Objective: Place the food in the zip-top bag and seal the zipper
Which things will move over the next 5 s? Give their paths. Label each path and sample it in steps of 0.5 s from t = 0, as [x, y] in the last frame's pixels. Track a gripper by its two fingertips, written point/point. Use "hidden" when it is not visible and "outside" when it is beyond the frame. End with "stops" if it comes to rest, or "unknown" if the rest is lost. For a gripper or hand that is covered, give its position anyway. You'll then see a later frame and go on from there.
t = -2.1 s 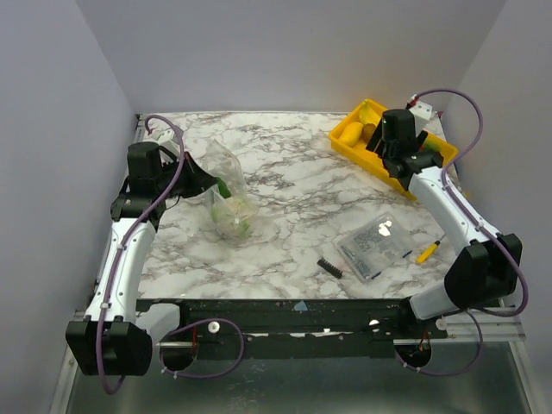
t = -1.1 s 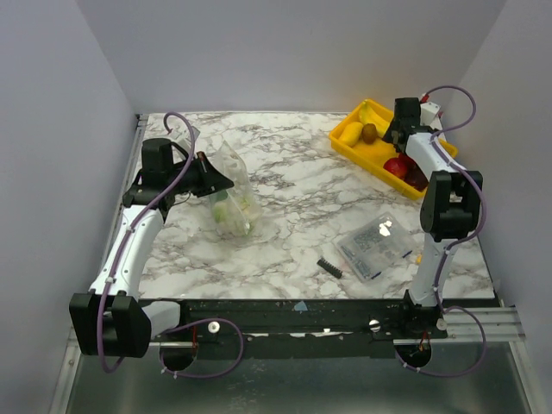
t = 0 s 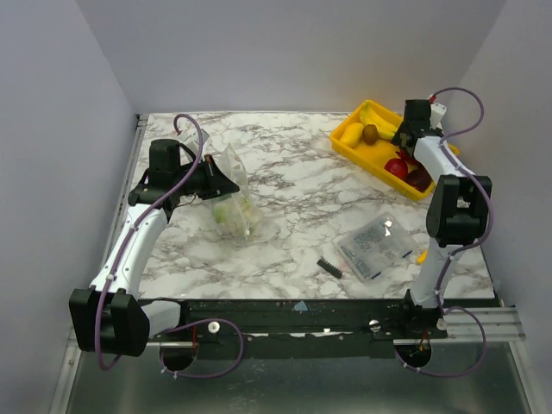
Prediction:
red bell pepper: hidden [357, 144] [282, 154] [248, 171] [248, 192] stops
robot's right gripper: [403, 142]/[419, 152] [359, 132]/[374, 141] [276, 158]/[288, 158] [240, 172]/[257, 172] [243, 199]/[264, 196] [242, 201]/[270, 196] [247, 181]/[276, 176] [313, 142]/[347, 144] [389, 133]/[416, 146] [374, 123]/[397, 135] [362, 117]/[382, 124]

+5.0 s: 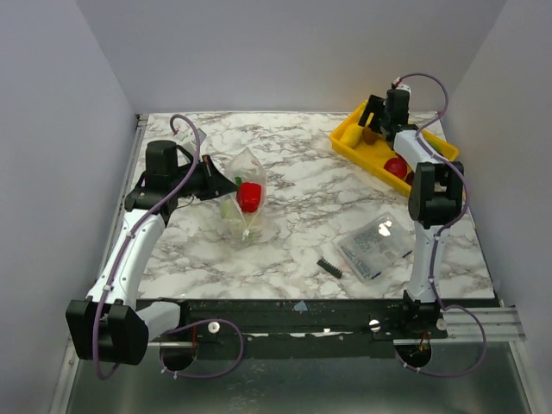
yellow banana bunch: [378, 121] [378, 121] hidden hidden hidden hidden [373, 122] [347, 137] [293, 160] [247, 171] [241, 168]
robot's right gripper: [362, 117]/[382, 125] [363, 103]/[375, 110] [363, 108]/[372, 113] [361, 104]/[372, 110] [361, 105]/[367, 107] [364, 103]/[364, 103] [370, 96]/[370, 96] [361, 111]/[361, 111] [295, 135]/[295, 135] [251, 155]/[251, 155] [253, 141]/[253, 141]

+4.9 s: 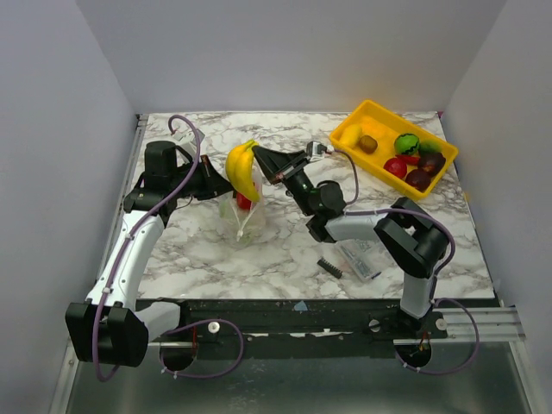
red bell pepper: [246, 196] [248, 197] [252, 203] stops
yellow banana bunch: [242, 171] [238, 161] [250, 178] [254, 188] [253, 195] [252, 198] [251, 203] stops
robot's right gripper: [253, 148]/[253, 148] [250, 140]/[250, 140] [263, 159]/[263, 159] [271, 158]/[271, 158] [256, 171]/[256, 171] [245, 174]/[245, 174] [238, 180]/[238, 180] [229, 182]/[236, 184] [230, 191]/[244, 191] [236, 179]/[258, 172] [354, 128]/[379, 139]

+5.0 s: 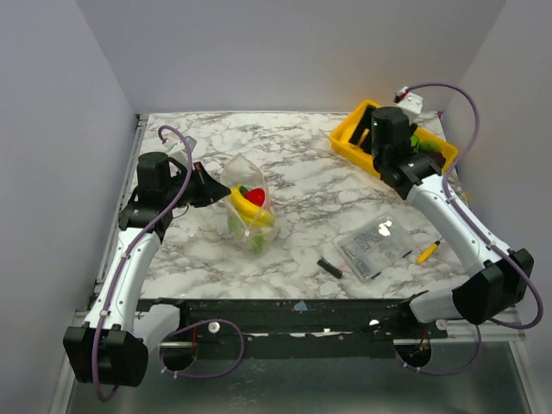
small green toy watermelon: [407, 145] hidden [405, 145] [406, 144] hidden hidden [248, 169] hidden hidden [247, 186] [248, 186]
robot's right gripper: [357, 129]/[382, 139] [398, 141]/[421, 157] [402, 132]/[424, 147] [401, 140]/[418, 149] [387, 139]/[406, 147] [310, 153]/[333, 150] [236, 182]/[259, 164] [237, 188]/[262, 169] [239, 189]/[267, 170] [242, 167]/[276, 150] [325, 126]/[362, 131]

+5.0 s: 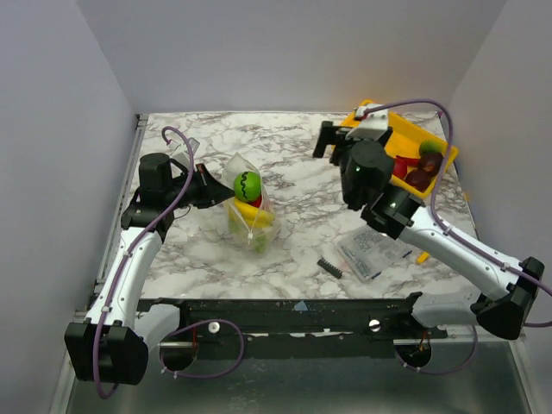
dark red apple: [432, 162] [432, 162] [432, 162] [432, 162] hidden hidden hidden [393, 136] [294, 164] [247, 194] [247, 199]
robot's right gripper: [323, 127]/[360, 131] [378, 137]/[403, 154] [383, 140]/[408, 156] [425, 147]/[445, 167] [418, 154]/[438, 171] [419, 148]/[438, 163] [419, 149]/[434, 161] [397, 113]/[412, 128] [279, 152]/[296, 152] [234, 186]/[253, 180] [238, 186]/[261, 182]

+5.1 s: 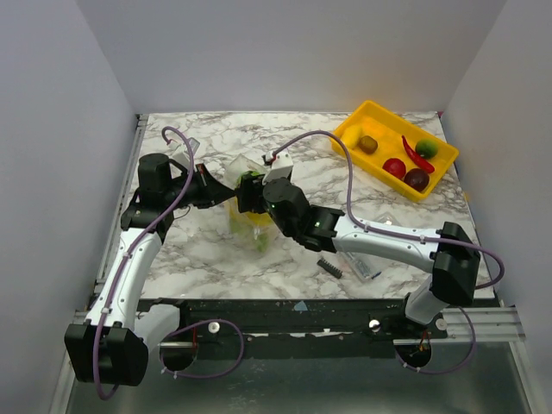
clear zip-top bag: [252, 204] [252, 204] [250, 201] [248, 198] [252, 210] [235, 195] [243, 208] [237, 204] [235, 199] [245, 207] [246, 208]
red bell pepper: hidden hidden hidden hidden hidden [243, 192] [250, 202] [244, 199] [241, 197] [248, 205] [248, 205]
yellow banana bunch: [254, 214] [254, 214] [251, 212] [248, 210] [254, 220] [231, 211] [242, 219] [234, 219] [232, 216] [248, 218] [246, 217]
small green toy watermelon: [249, 185] hidden [245, 182] [241, 178] [244, 192] [227, 179] [232, 195] [224, 193] [221, 188] [235, 195] [236, 192]
dark red apple: [248, 200] [248, 203] [248, 202] [248, 201] [248, 217] [248, 212] [249, 225] [245, 225] [242, 222] [245, 228] [244, 227]
robot's left gripper: [235, 191]/[235, 191] [235, 191]/[235, 191] [235, 191]/[235, 191] [234, 188]/[234, 188] [232, 203]/[232, 203] [226, 195]/[226, 195] [223, 189]/[223, 189] [226, 209]/[226, 209] [224, 205]/[224, 205] [222, 198]/[222, 198] [221, 197]/[221, 197]
robot's right gripper: [237, 188]/[262, 183] [236, 190]/[265, 184] [259, 186]/[277, 185] [257, 178]/[257, 178] [260, 191]/[260, 191] [254, 178]/[254, 178] [251, 177]/[251, 177] [254, 197]/[254, 197] [255, 189]/[255, 189] [251, 187]/[251, 187] [245, 183]/[255, 181]

